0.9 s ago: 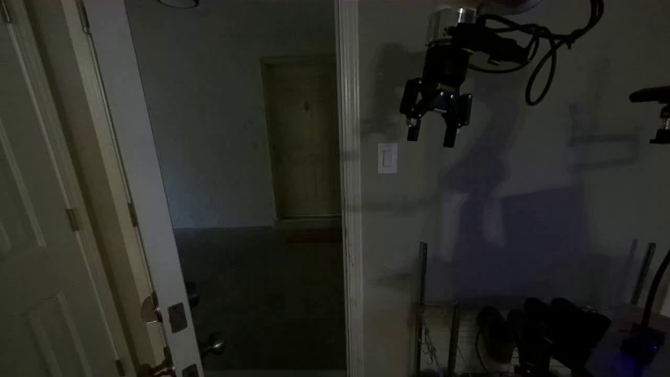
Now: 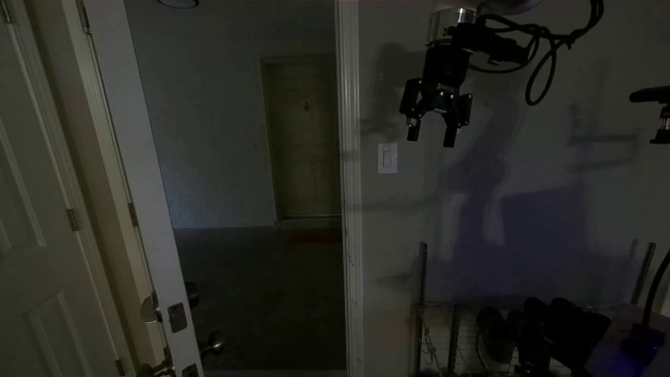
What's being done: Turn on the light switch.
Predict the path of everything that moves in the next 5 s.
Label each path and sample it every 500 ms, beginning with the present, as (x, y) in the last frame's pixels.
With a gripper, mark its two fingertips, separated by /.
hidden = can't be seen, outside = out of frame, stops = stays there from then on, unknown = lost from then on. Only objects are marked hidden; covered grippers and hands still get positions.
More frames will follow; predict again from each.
gripper: (448, 146)/(414, 141) (448, 146)/(414, 141) (443, 148)/(409, 143) (424, 162)/(392, 157) (401, 165)/(377, 160) (390, 162)/(381, 160) (389, 162)/(388, 162) (389, 160)/(388, 160) stops

